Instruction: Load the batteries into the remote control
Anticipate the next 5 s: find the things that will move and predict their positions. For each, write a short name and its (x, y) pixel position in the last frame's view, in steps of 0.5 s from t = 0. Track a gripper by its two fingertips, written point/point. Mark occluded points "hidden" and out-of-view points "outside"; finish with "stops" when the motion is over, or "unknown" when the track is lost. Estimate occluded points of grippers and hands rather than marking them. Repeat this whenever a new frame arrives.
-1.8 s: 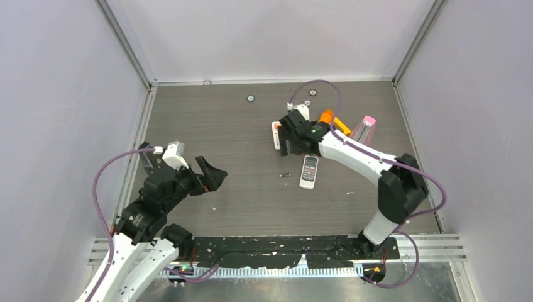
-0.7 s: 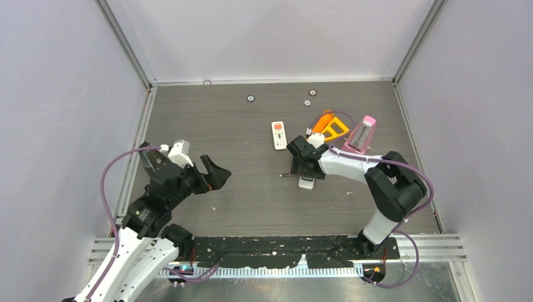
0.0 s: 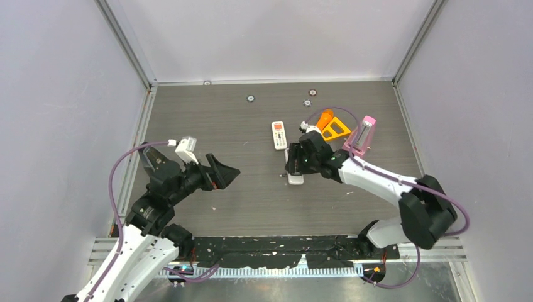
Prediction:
large white remote control: (295, 166) (271, 168) (262, 186) (254, 197) (251, 200) (251, 204) (257, 188) (259, 170) (257, 162) (254, 159) (249, 160)
white battery cover: hidden hidden hidden hidden hidden (268, 218) (272, 199) (274, 179) (272, 172) (269, 169) (264, 169)
robot's left gripper: (221, 170)/(239, 170) (236, 161)/(247, 172) (244, 155)/(245, 185) (250, 174)/(239, 208) (249, 183)/(241, 202) (246, 194)/(243, 199) (252, 181)/(251, 186) (251, 163)/(251, 164) (251, 158)/(251, 158) (249, 154)/(248, 153) (247, 151)/(247, 149)
robot's right gripper: (287, 168)/(301, 168) (265, 172)/(269, 167) (263, 191)/(260, 184) (257, 203)/(250, 194) (252, 205)/(245, 197) (255, 208)/(247, 202) (252, 192)/(247, 183) (264, 175)/(267, 167) (264, 171)/(264, 170) (257, 165)/(257, 166) (251, 164)/(251, 165)

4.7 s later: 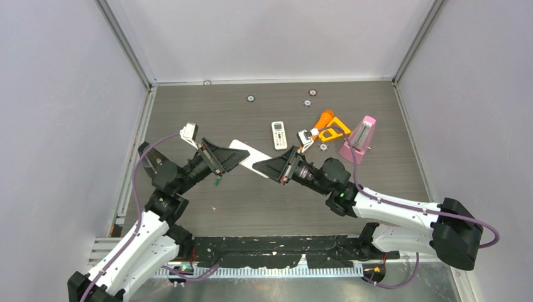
large white remote control: (252, 159) (247, 160) (243, 160) (242, 160) (240, 165) (234, 162) (231, 158) (235, 160) (237, 162) stops
white battery cover: (266, 169) (262, 169) (257, 170) (256, 170) (255, 174) (250, 168) (248, 163) (251, 166) (252, 169) (256, 177) (256, 173)
robot's left gripper: (248, 152)/(247, 150) (246, 150)/(246, 149) (240, 151)/(241, 150) (241, 153)/(242, 152) (236, 157)/(236, 155) (234, 159)/(234, 157) (227, 149)/(227, 147) (232, 153)/(232, 151) (233, 154)/(233, 152) (235, 160)/(235, 158) (233, 158)/(233, 156)
robot's right gripper: (253, 165)/(254, 166) (249, 164)/(249, 166) (259, 164)/(260, 167) (250, 167)/(251, 168) (249, 169)/(249, 170) (248, 171)/(248, 172) (251, 167)/(252, 170) (248, 154)/(251, 157) (245, 162)/(247, 164) (252, 170)/(253, 171) (252, 169)/(252, 170)

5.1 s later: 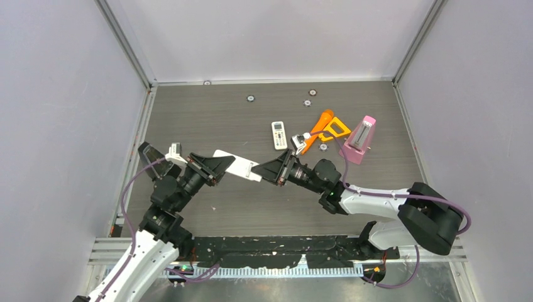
large white remote control: (237, 165) (234, 159) (235, 164) (236, 169) (237, 173) (238, 175) (238, 176) (239, 178) (240, 183) (238, 183) (235, 179)
white battery cover: (256, 173) (254, 166) hidden hidden hidden hidden hidden (301, 189) stops
robot's left gripper: (232, 157)/(232, 155) (229, 152)/(229, 150) (226, 155)/(228, 154) (229, 159)/(232, 160) (238, 166)/(240, 167) (238, 165)/(239, 167) (237, 165)/(239, 167) (240, 170)/(241, 172) (243, 175)/(244, 179) (242, 174)/(242, 178) (241, 168)/(241, 172)
robot's right gripper: (252, 169)/(252, 170) (254, 164)/(255, 166) (253, 164)/(253, 165) (294, 169)/(295, 170) (321, 186)/(323, 187) (304, 183)/(306, 183) (298, 187)/(307, 190) (296, 182)/(310, 183) (264, 193)/(266, 176) (251, 200)/(254, 188) (247, 193)/(248, 190)

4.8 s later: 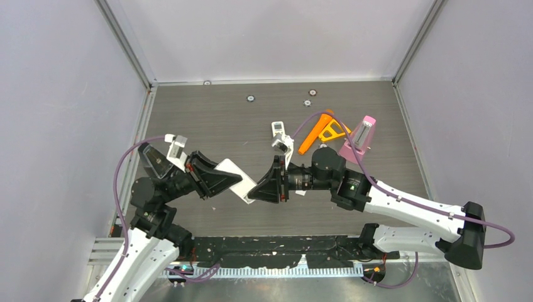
large white remote control: (236, 181) (233, 175) (232, 171) (232, 164) (228, 163) (230, 166) (230, 168) (229, 168) (232, 169) (237, 171) (239, 175)
robot's left gripper: (242, 172)/(242, 175) (241, 164)/(242, 166) (243, 164)/(244, 169) (243, 166)/(243, 167) (233, 163)/(235, 164) (233, 168)/(236, 168) (234, 172)/(237, 172) (233, 171)/(235, 171) (234, 171)/(236, 171) (241, 175)/(243, 175) (244, 179)/(245, 179)
robot's right gripper: (249, 193)/(250, 190) (242, 188)/(243, 187) (240, 184)/(242, 183) (240, 181)/(241, 179) (263, 170)/(273, 167) (282, 179)/(292, 170) (282, 177)/(286, 168) (283, 177)/(286, 171) (284, 172)/(285, 171) (256, 178)/(257, 176) (239, 194)/(239, 191)

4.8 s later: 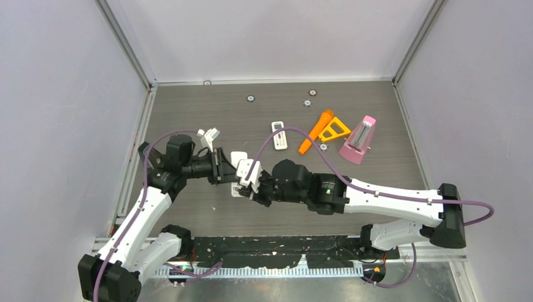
robot's right gripper: (241, 191)/(242, 188) (238, 193)/(239, 190) (237, 195)/(238, 192) (238, 196)/(239, 193) (236, 200)/(238, 192) (236, 206)/(244, 181) (238, 186)/(257, 172) (229, 195)/(249, 189) (233, 193)/(245, 191) stops

